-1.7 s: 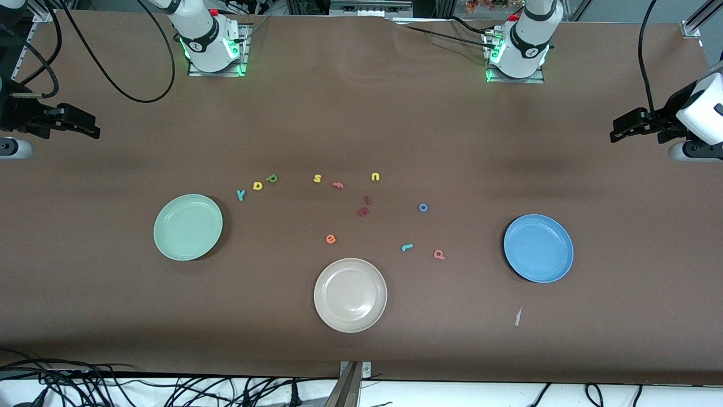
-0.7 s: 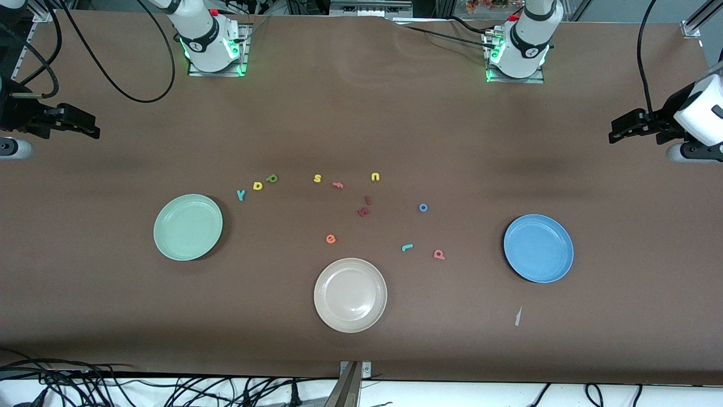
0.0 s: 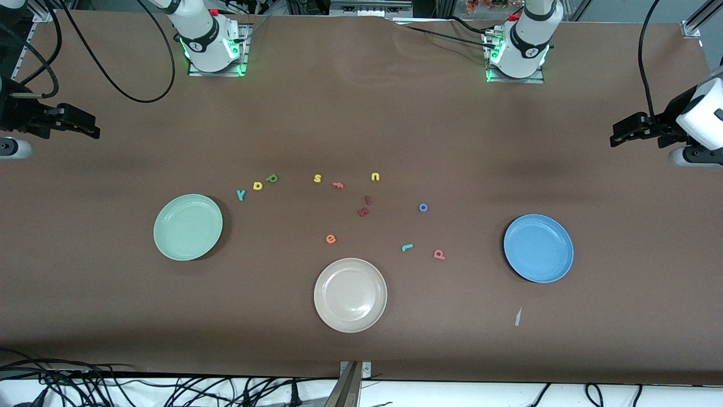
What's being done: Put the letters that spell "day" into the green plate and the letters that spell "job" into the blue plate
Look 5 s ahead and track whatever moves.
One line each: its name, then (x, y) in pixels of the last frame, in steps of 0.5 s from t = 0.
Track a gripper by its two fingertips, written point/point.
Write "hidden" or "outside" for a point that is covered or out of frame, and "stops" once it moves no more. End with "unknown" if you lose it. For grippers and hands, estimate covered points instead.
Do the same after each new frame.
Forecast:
robot's left gripper: (610, 143)/(654, 144) (610, 143)/(654, 144) (610, 143)/(654, 144) (602, 144)/(646, 145) (596, 148)/(640, 150) (569, 149)/(612, 155) (495, 190)/(530, 200) (437, 205)/(470, 209) (416, 208)/(446, 210) (410, 204)/(438, 205) (411, 205)/(434, 205)
robot's right gripper: (52, 135)/(97, 134) (52, 135)/(97, 134) (51, 133)/(96, 133) (53, 133)/(98, 133) (55, 133)/(100, 133) (61, 137)/(105, 136) (72, 144)/(115, 144) (85, 154)/(125, 158) (141, 175)/(175, 182) (183, 190)/(213, 200) (208, 197)/(236, 208)

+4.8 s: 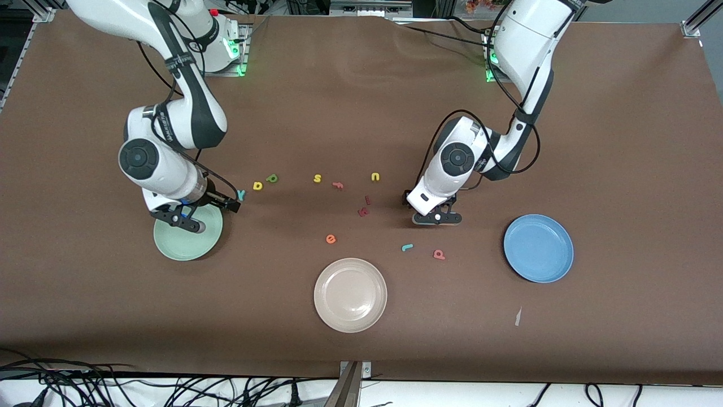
teal letter y: (241, 194) (241, 194) (241, 194) hidden hidden hidden hidden hidden hidden hidden (191, 219)
robot's left gripper: (410, 205)/(435, 206) (412, 204)/(428, 204) (415, 204)/(423, 204) (423, 209)/(431, 210) (483, 232)/(492, 235) (519, 249)/(528, 255) (509, 249)/(536, 268) (463, 241)/(487, 262) (437, 243)/(466, 253) (431, 249)/(460, 251) (428, 253)/(456, 253)
robot's right gripper: (205, 197)/(234, 208) (210, 190)/(237, 203) (220, 189)/(243, 204) (226, 187)/(249, 202) (230, 188)/(249, 201) (238, 192)/(246, 199) (239, 193)/(245, 198) (226, 194)/(231, 199) (173, 204)/(179, 209) (170, 201)/(185, 214) (194, 189)/(215, 209)

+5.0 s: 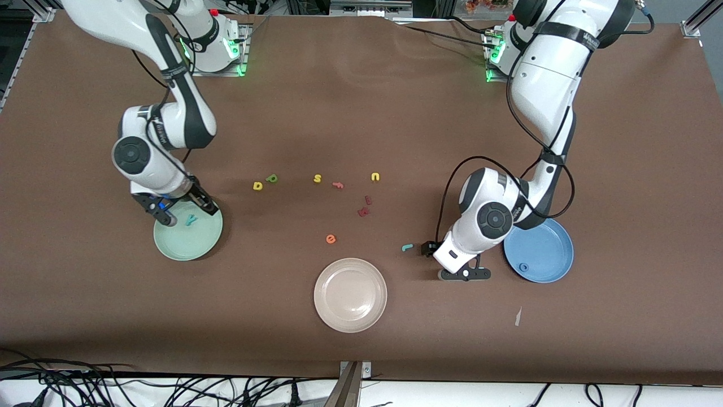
yellow letter a: (258, 185) (258, 185) (258, 186) (259, 186) (259, 187) (248, 194) (202, 208) stops
robot's left gripper: (428, 253)/(457, 253) (427, 251)/(451, 251) (431, 252)/(449, 252) (435, 254)/(444, 254) (437, 254)/(445, 254) (474, 265)/(483, 267) (528, 251)/(537, 254) (515, 236)/(538, 243) (453, 235)/(485, 234) (417, 238)/(447, 232) (394, 246)/(422, 241)
robot's right gripper: (191, 190)/(212, 209) (226, 179)/(242, 202) (245, 175)/(258, 198) (250, 177)/(262, 199) (257, 185)/(261, 193) (247, 191)/(251, 199) (193, 204)/(198, 213) (191, 197)/(201, 217) (231, 178)/(241, 204) (251, 168)/(258, 194) (264, 169)/(270, 195)

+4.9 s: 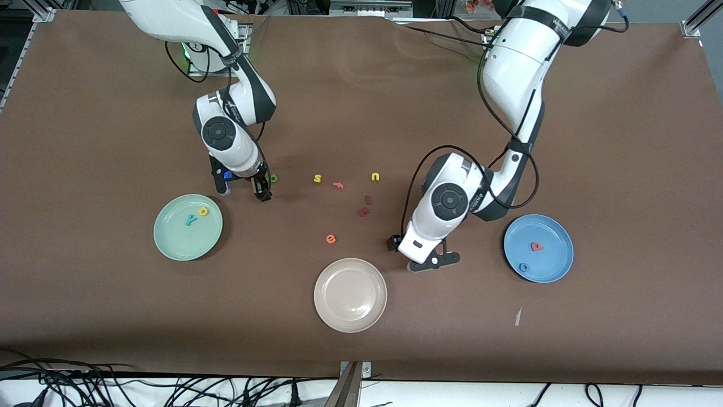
green letter d: (271, 179) hidden hidden hidden (219, 209) (213, 212) (205, 215) (199, 217) stops
robot's left gripper: (397, 247)/(426, 242) (393, 247)/(421, 242) (394, 248)/(418, 244) (402, 250)/(419, 248) (403, 250)/(417, 249) (403, 250)/(414, 248) (405, 249)/(410, 249) (410, 253)/(415, 253) (468, 260)/(473, 261) (523, 255)/(528, 258) (530, 253)/(549, 263)
robot's right gripper: (262, 169)/(268, 195) (267, 168)/(273, 193) (273, 176)/(275, 186) (273, 178)/(275, 187) (228, 205)/(229, 213) (187, 214)/(189, 223) (185, 214)/(188, 230) (178, 213)/(182, 241) (146, 199)/(159, 225) (83, 158)/(109, 178) (5, 118)/(41, 135)

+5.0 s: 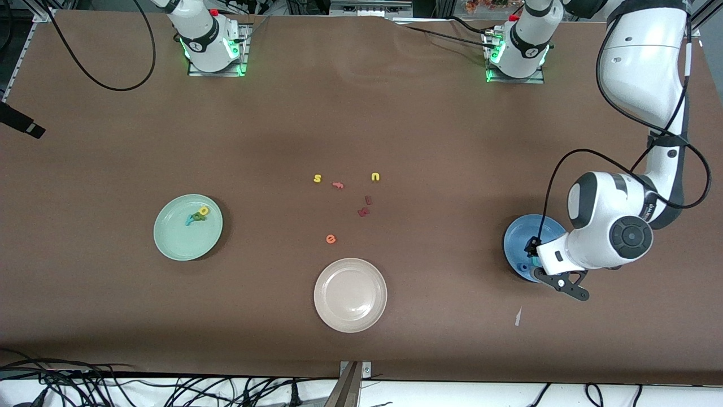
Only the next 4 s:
robot's left gripper: (530, 254)/(551, 265) (569, 252)/(605, 266) (606, 232)/(646, 245) (627, 214)/(670, 223) (618, 182)/(662, 183) (613, 171)/(658, 170) stops
robot's right gripper: (6, 118)/(42, 134) (40, 133)/(82, 142) (56, 137)/(98, 140) (53, 136)/(95, 139) (62, 139)/(106, 141) stops

